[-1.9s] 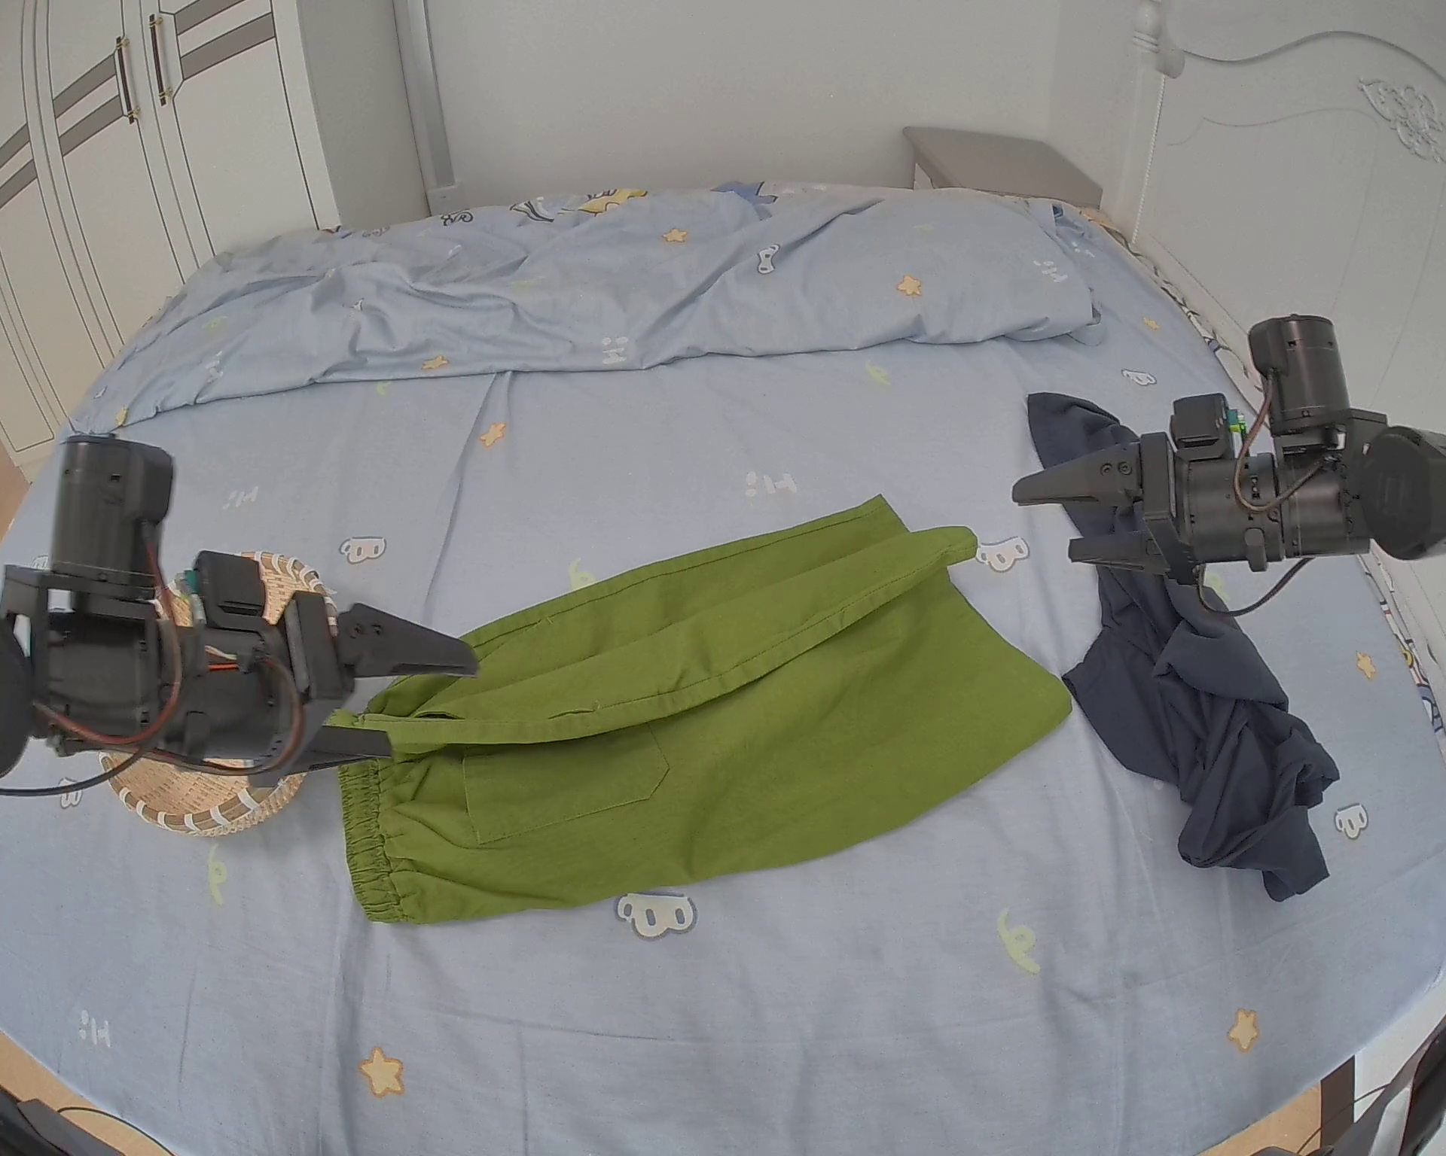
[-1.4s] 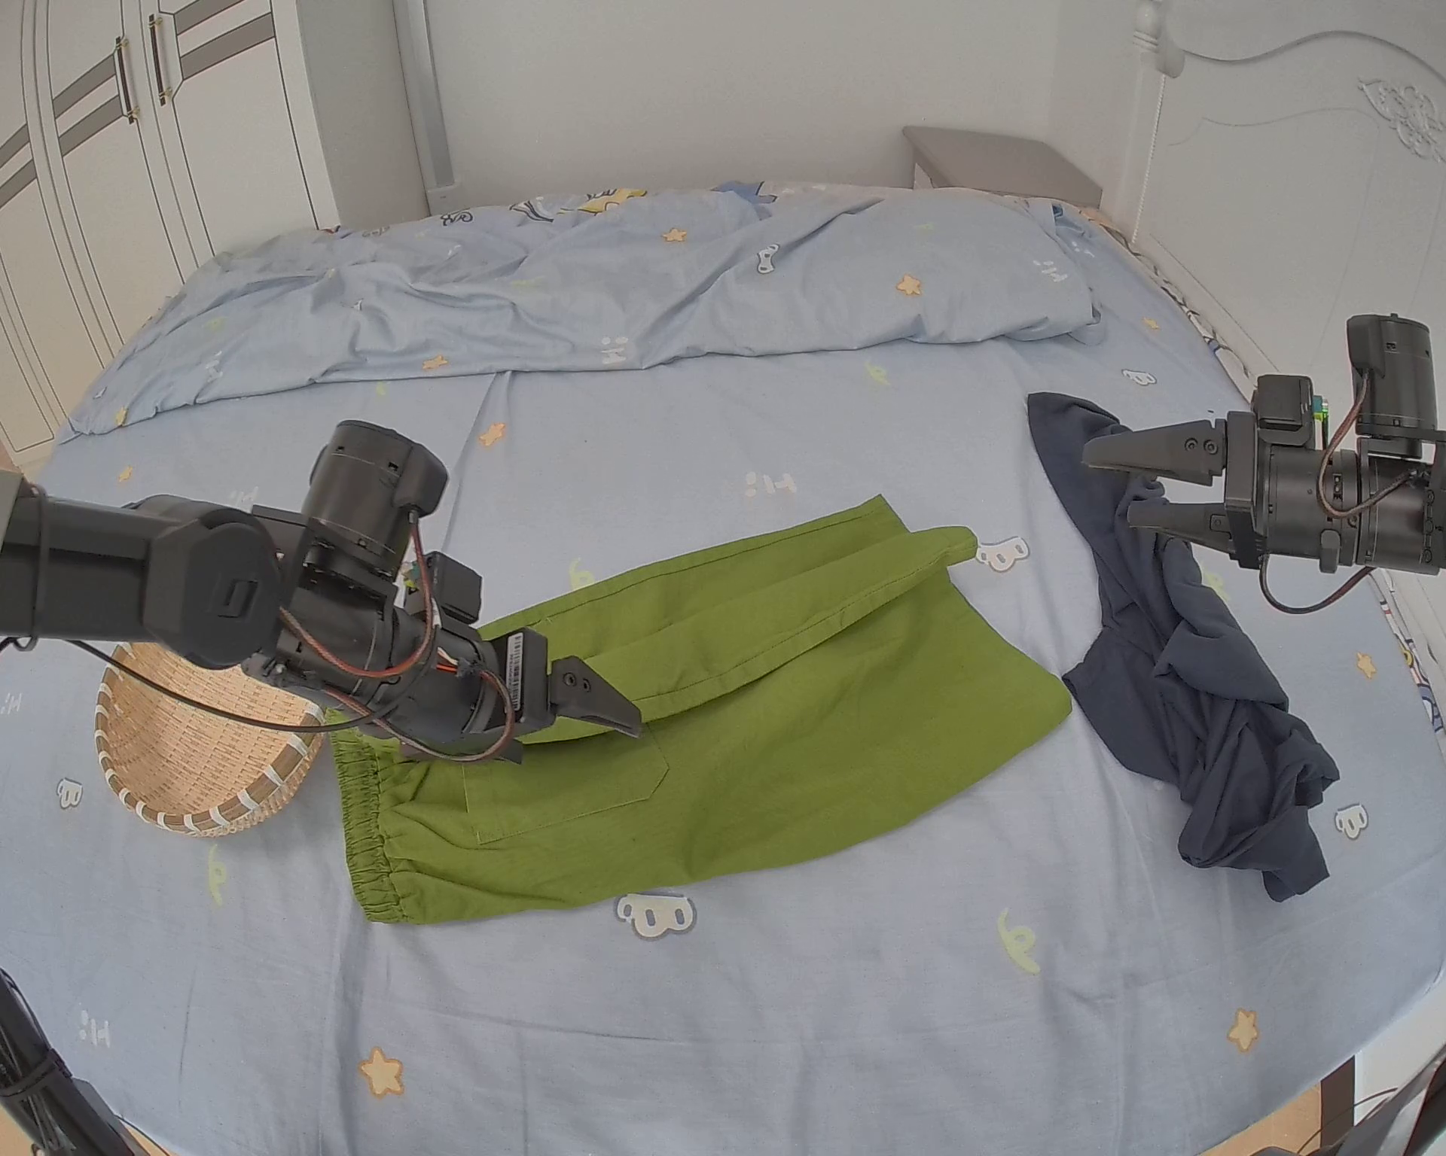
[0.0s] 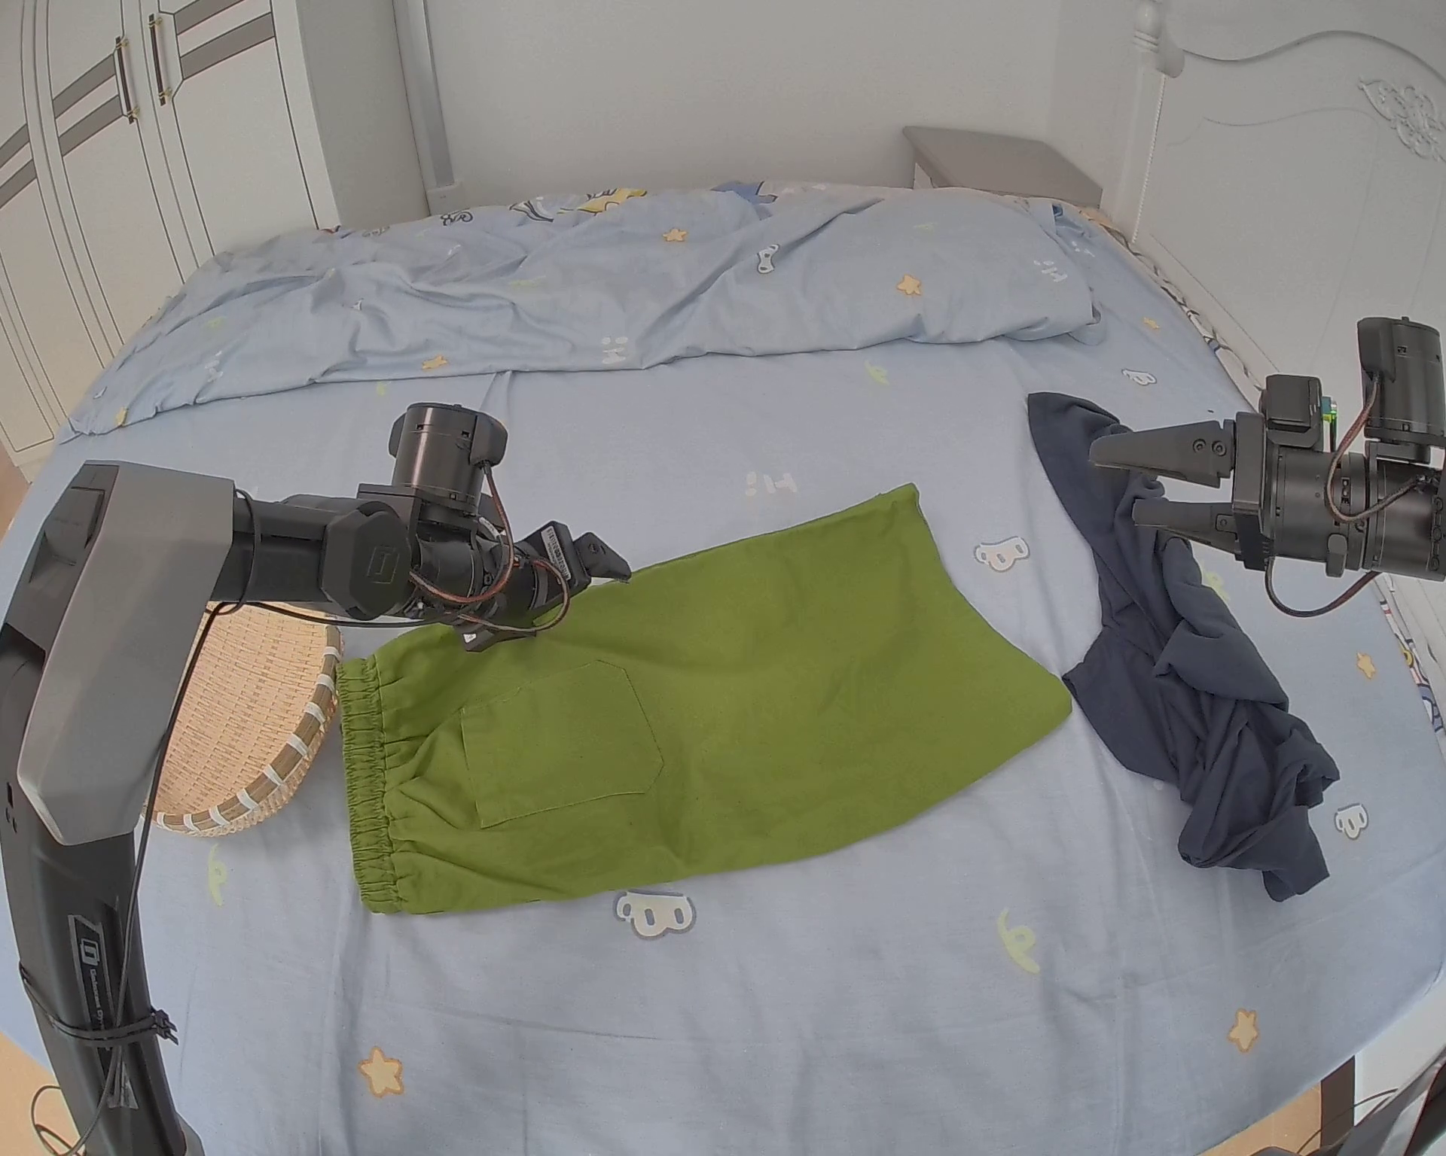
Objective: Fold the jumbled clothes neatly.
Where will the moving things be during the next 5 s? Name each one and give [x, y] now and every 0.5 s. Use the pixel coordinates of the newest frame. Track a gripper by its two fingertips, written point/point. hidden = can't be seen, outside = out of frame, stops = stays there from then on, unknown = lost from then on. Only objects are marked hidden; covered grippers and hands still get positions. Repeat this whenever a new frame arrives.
robot's left gripper: [526, 619]/[615, 567] [530, 589]/[620, 534] [485, 699]/[580, 640] [382, 836]/[449, 769] [361, 822]/[403, 760] [367, 836]/[408, 780] [363, 839]/[404, 783] [370, 828]/[412, 778] [398, 805]/[442, 757] [421, 786]/[446, 760] [433, 783]/[442, 775]
robot's right gripper: [1088, 456]/[1129, 512] [1089, 456]/[1130, 513] [1103, 441]/[1141, 499] [1114, 443]/[1147, 501] [1120, 458]/[1150, 514] [1116, 465]/[1146, 520] [1112, 468]/[1143, 522] [1109, 471]/[1139, 525] [1100, 478]/[1130, 530] [1096, 482]/[1128, 532] [1075, 474]/[1123, 506]

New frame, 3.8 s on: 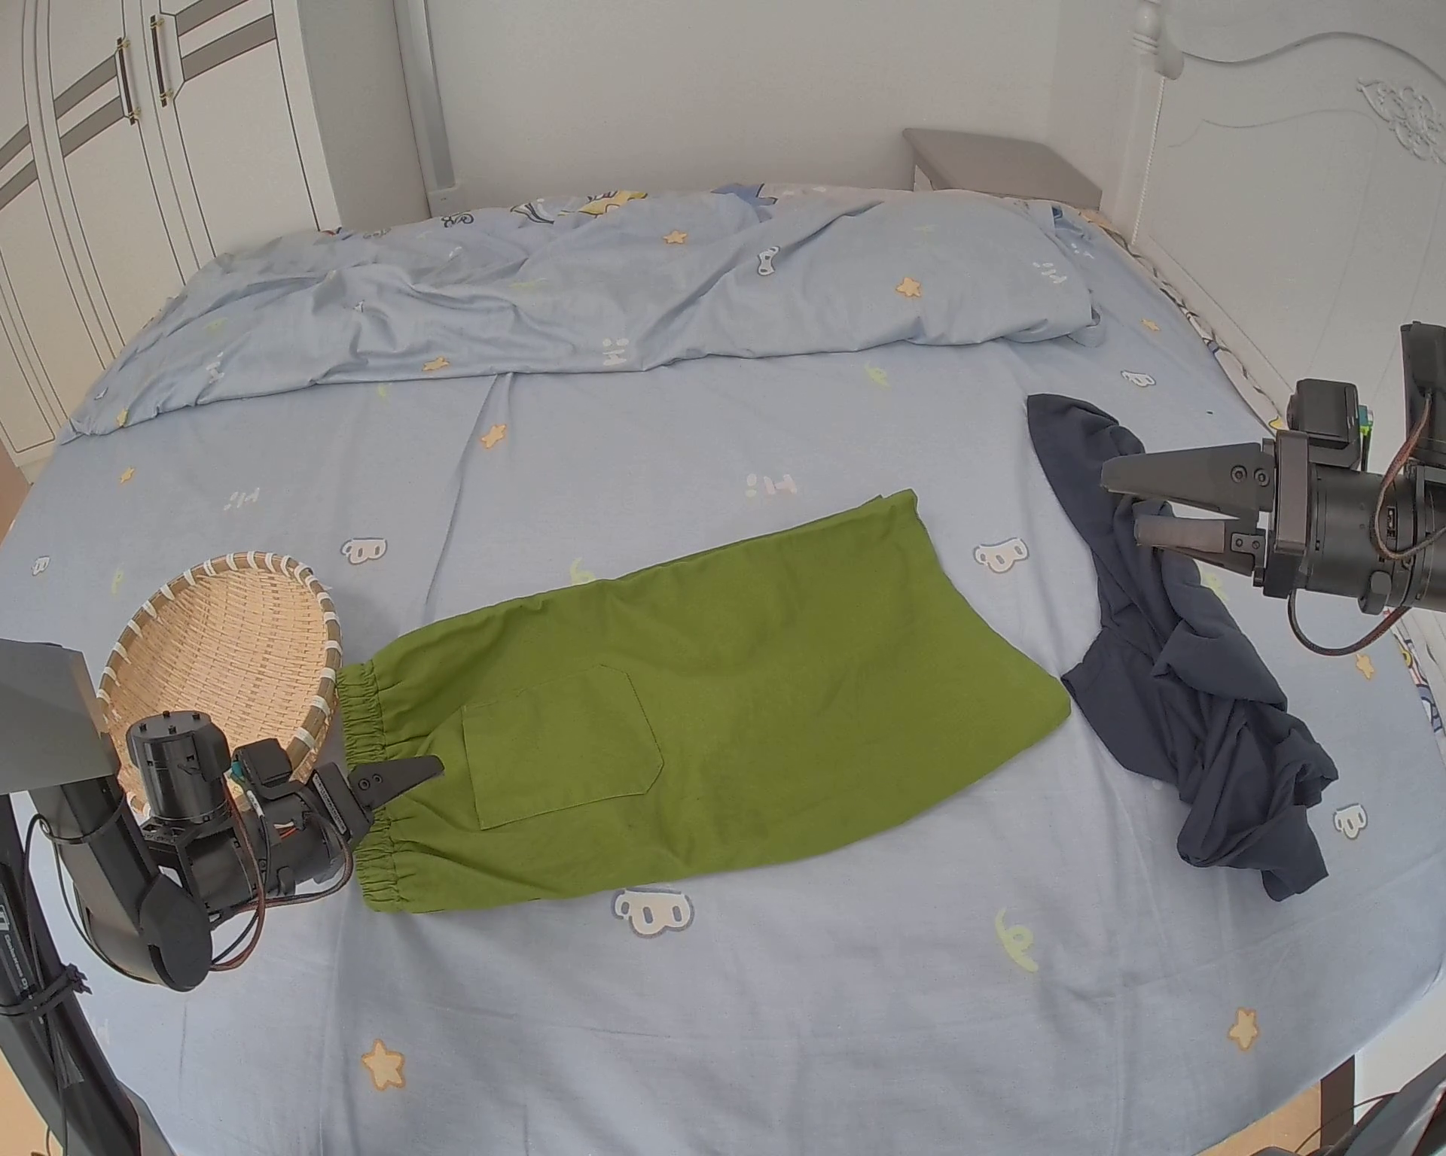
robot's left gripper: [388, 810]/[431, 762] [410, 796]/[455, 749] [431, 781]/[439, 772] stops
robot's right gripper: [1101, 477]/[1131, 529] [1100, 478]/[1131, 530] [1090, 472]/[1131, 516] [1038, 473]/[1091, 502] [962, 576]/[1016, 596] [938, 617]/[994, 635] [935, 624]/[991, 642] [909, 654]/[967, 670] [914, 658]/[971, 674] [930, 655]/[973, 669] [938, 652]/[972, 665]

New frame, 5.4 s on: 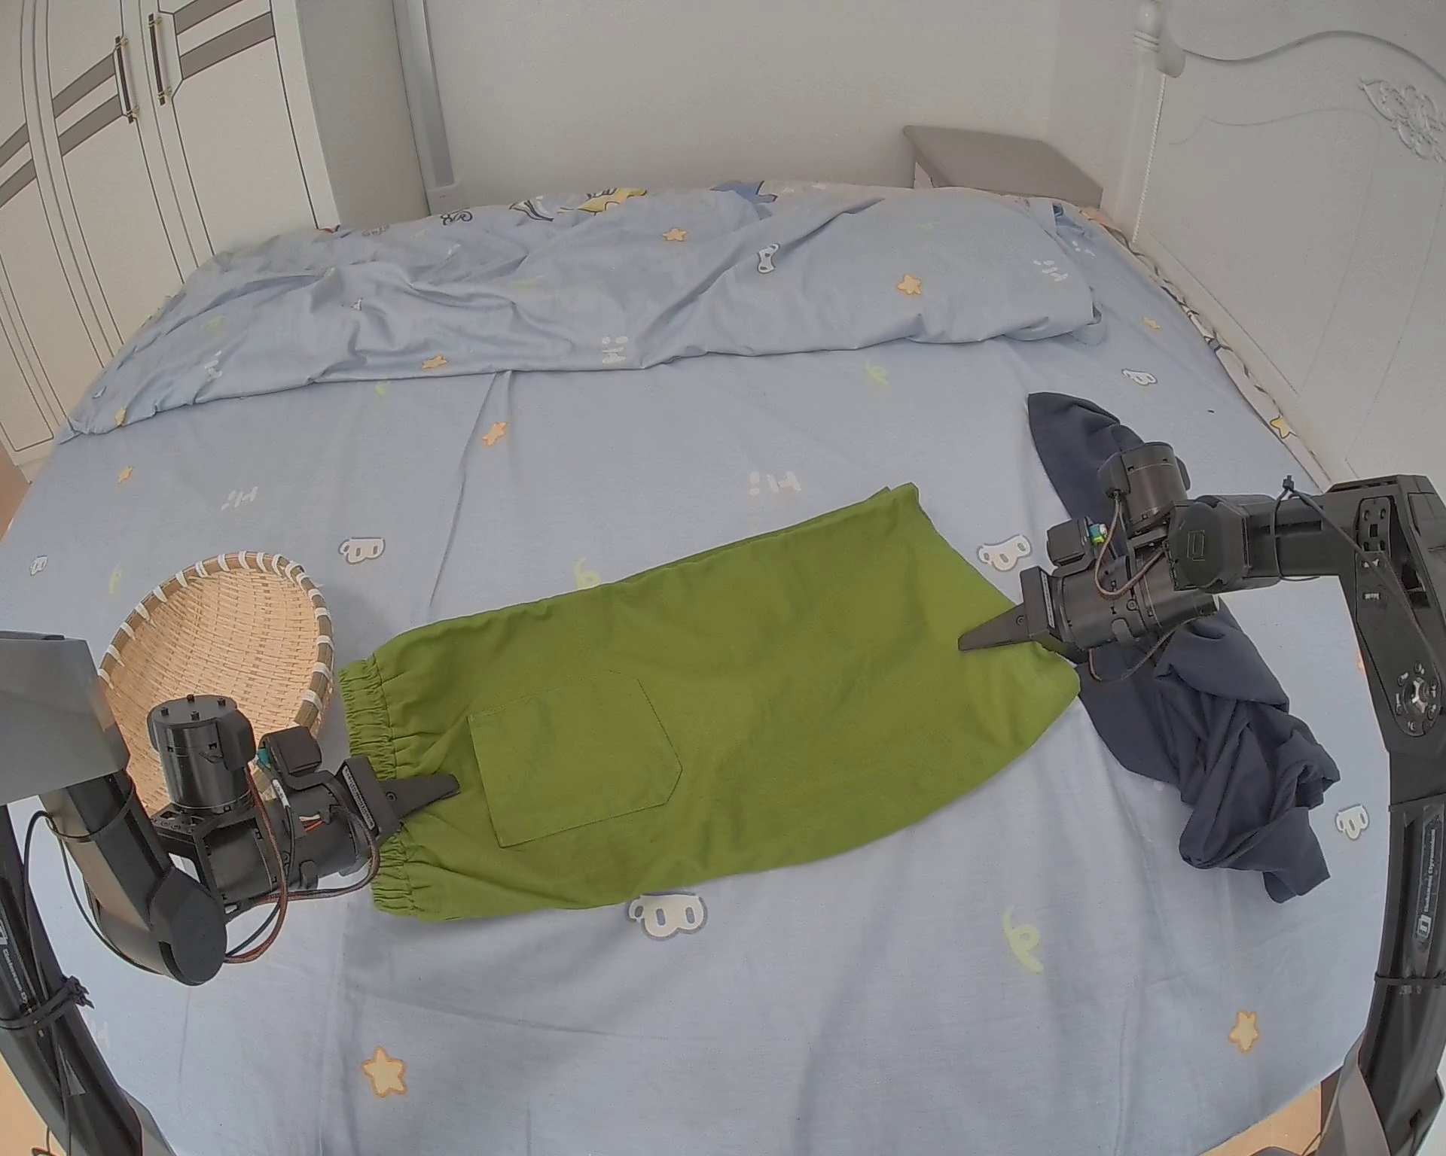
green shorts: [709, 718] [726, 725] [729, 773] [709, 883] [700, 946] [692, 963] [671, 963] [637, 957] [560, 943] [538, 930] [534, 921]
robot's left gripper: [438, 783]/[446, 775] [439, 803]/[448, 794] [422, 849]/[433, 840] [362, 900]/[373, 894] [352, 963]/[364, 958] [351, 958]/[363, 953] [334, 947]/[346, 942] [304, 948]/[316, 942] [202, 874]/[215, 869] [197, 827]/[213, 826] [331, 804]/[355, 800]
robot's right gripper: [957, 645]/[963, 647] [986, 626]/[992, 628] [1026, 662]/[1032, 665] [1050, 839]/[1056, 841] [1029, 959]/[1034, 958] [1024, 953]/[1029, 953] [1016, 928]/[1065, 931] [1117, 700]/[1146, 734] [1165, 603]/[1184, 650] stops

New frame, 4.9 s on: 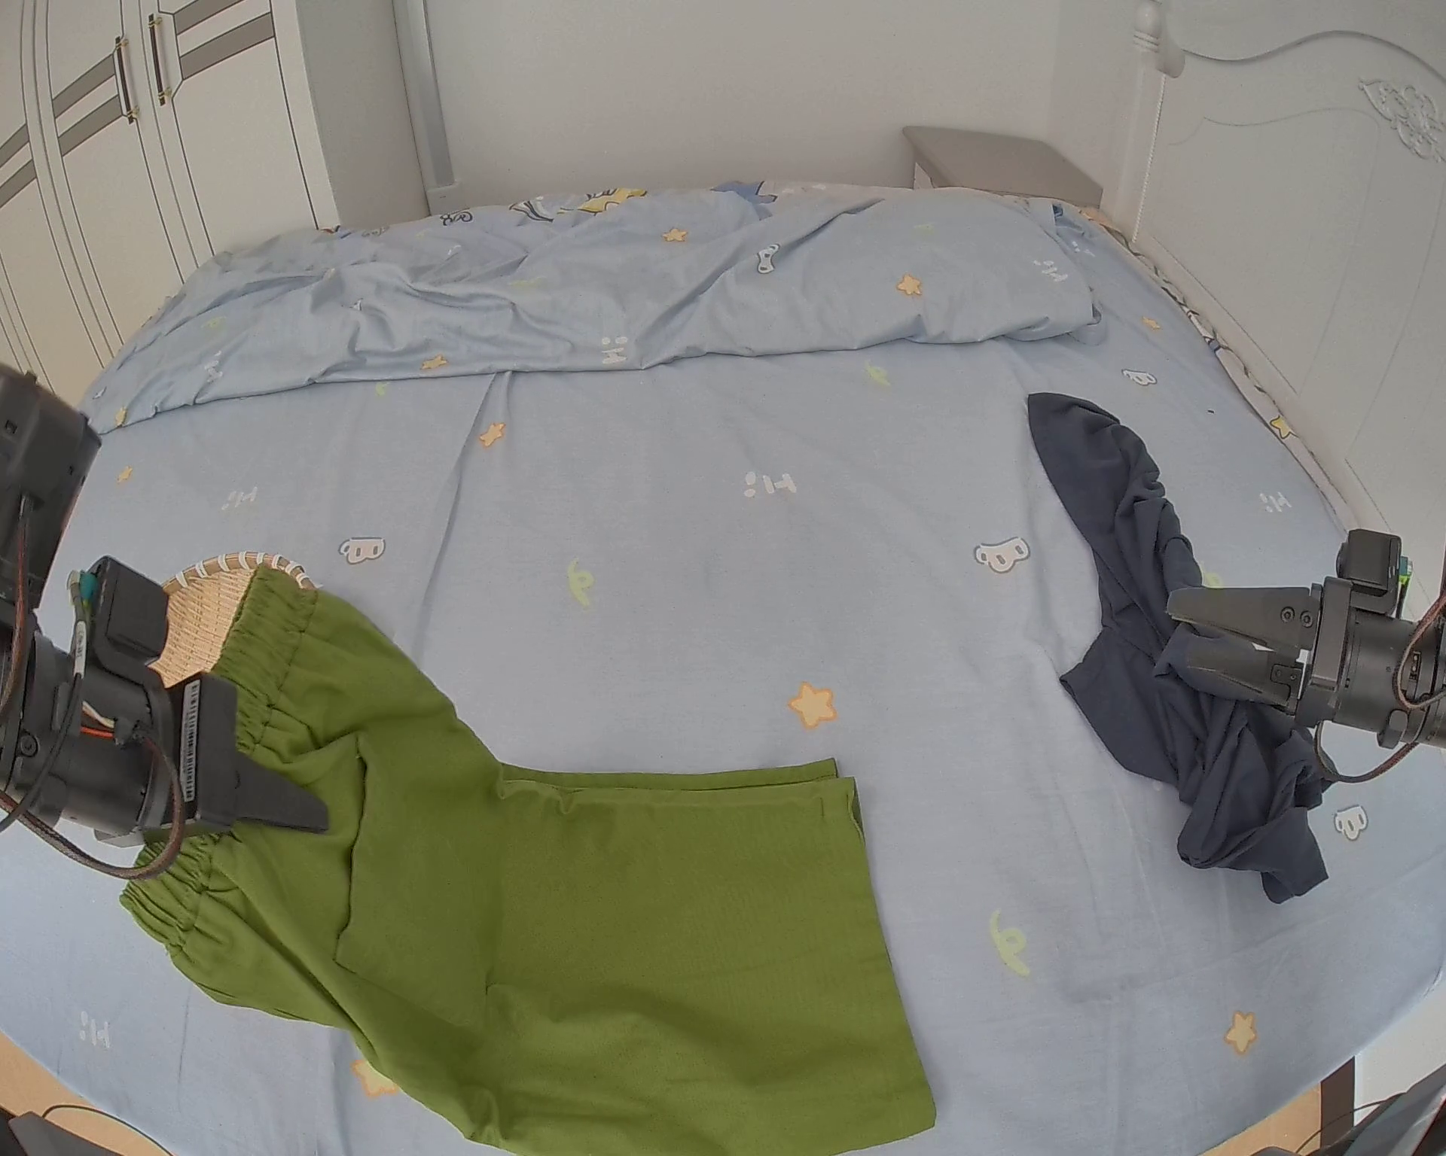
green shorts: [520, 919] [591, 931] [663, 943] [700, 960] stops
robot's left gripper: [297, 804]/[318, 800] [500, 867]/[532, 866] [651, 899]/[685, 896] [722, 941]/[758, 939] [710, 942]/[904, 922] [665, 921]/[828, 869] [485, 939]/[557, 906] [454, 974]/[520, 943] [507, 982]/[577, 958] [571, 969]/[640, 944] [598, 969]/[604, 966]
robot's right gripper: [1165, 607]/[1183, 654] [1157, 617]/[1177, 663] [1151, 626]/[1172, 670] [1152, 626]/[1172, 669] [1151, 629]/[1172, 673] [1151, 630]/[1171, 673] [1172, 634]/[1181, 672] [1184, 637]/[1185, 671] [1181, 646]/[1182, 677] stops

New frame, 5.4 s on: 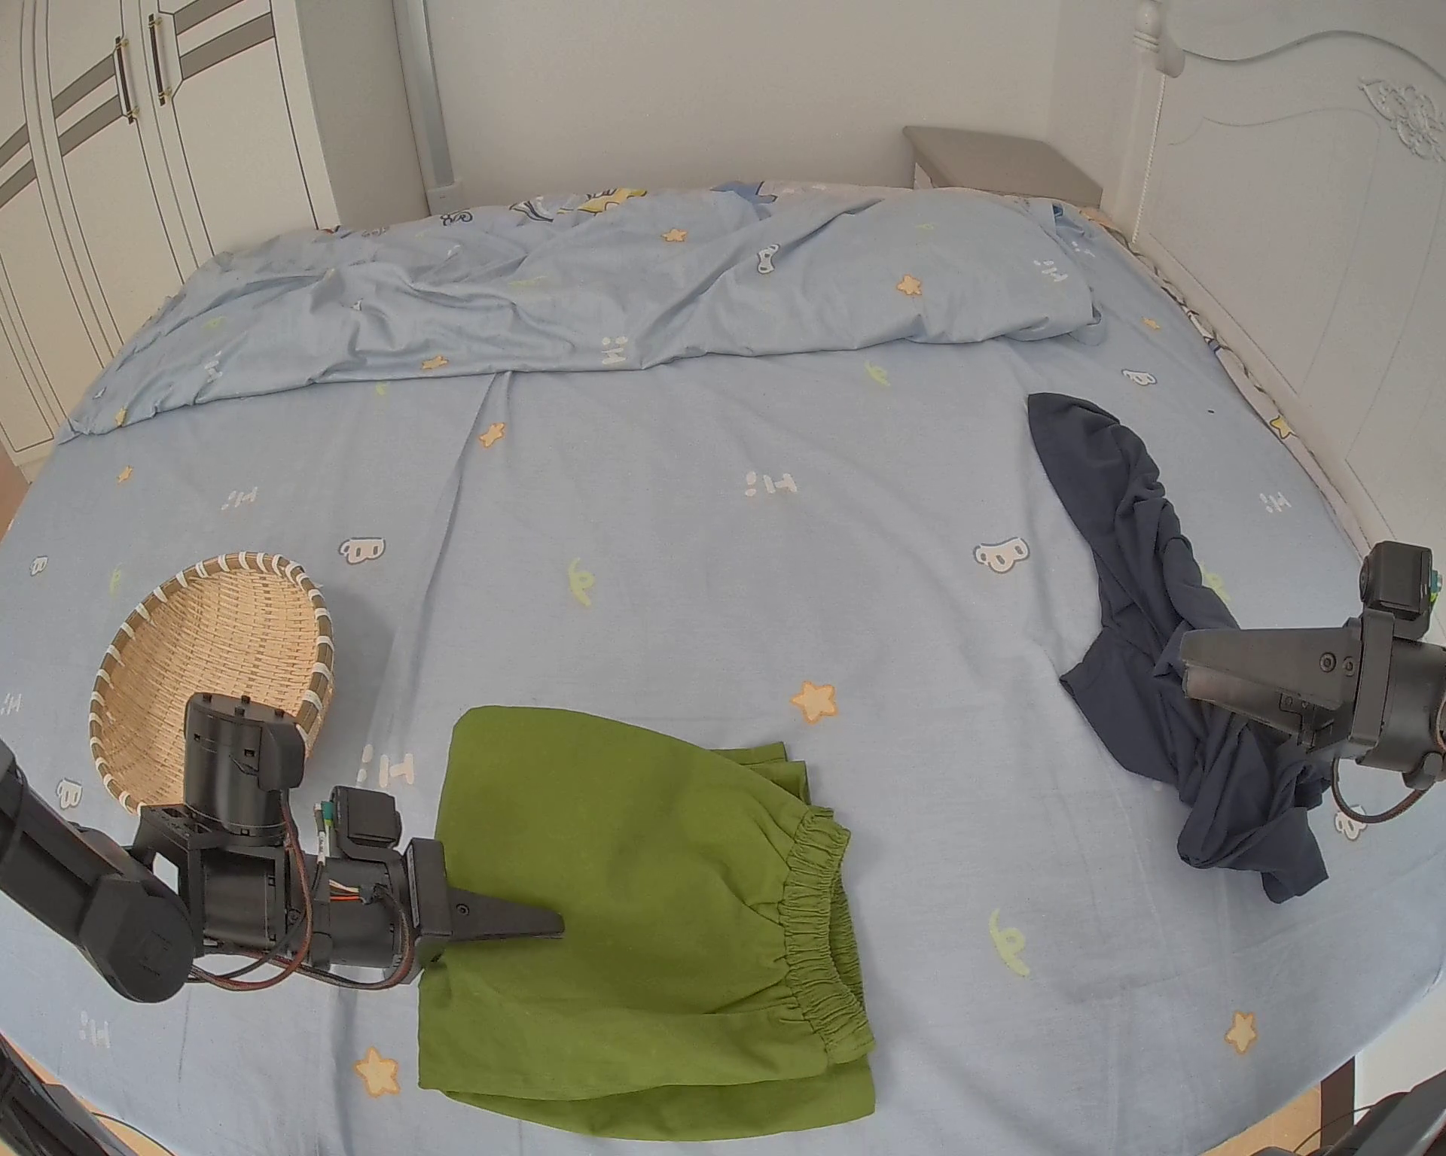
green shorts: [639, 930] [601, 899] [592, 885] [574, 878] [560, 865] [545, 842] [529, 819] [479, 726] [361, 582] [350, 639] [343, 678]
robot's left gripper: [547, 918]/[552, 913] [522, 872]/[528, 868] [520, 856]/[525, 851] [507, 842]/[512, 838] [494, 824]/[500, 820] [493, 806]/[498, 802] [475, 765]/[480, 760] [426, 601]/[430, 594] [280, 451]/[282, 442] [263, 538]/[265, 531] [272, 619]/[276, 612]

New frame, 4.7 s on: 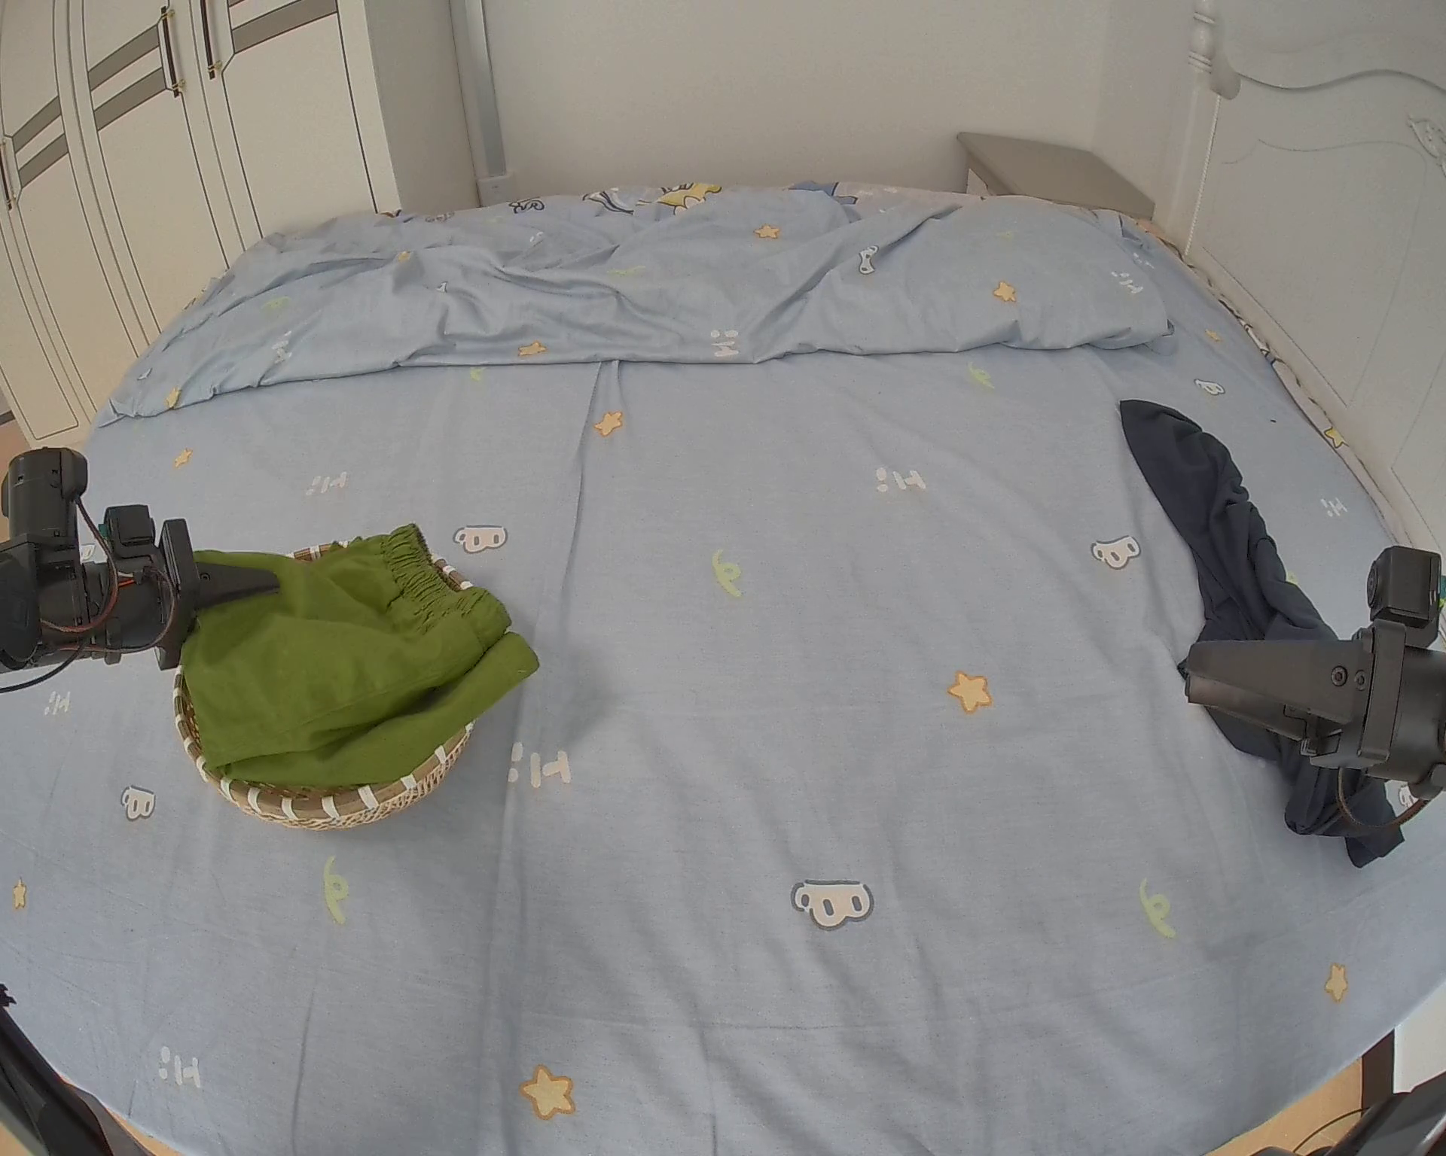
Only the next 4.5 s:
green shorts: [346, 662] [341, 689] [355, 699] [352, 698] stops
robot's left gripper: [266, 581]/[269, 575] [275, 627]/[280, 621] [326, 663]/[333, 659] [247, 704]/[336, 657] [156, 642]/[257, 593] [18, 755]/[93, 717] [51, 984]/[120, 992] [27, 954]/[122, 987] [32, 952]/[130, 995] [39, 951]/[144, 1006]
robot's right gripper: [1185, 663]/[1182, 687] [1188, 666]/[1182, 688] [1189, 665]/[1182, 687] [1189, 666]/[1182, 688] [1208, 694]/[1195, 704] [1369, 1000]/[1330, 905] [1359, 1126]/[1361, 1017] [1378, 954]/[1436, 920] [1389, 940]/outside [1361, 967]/[1438, 915]

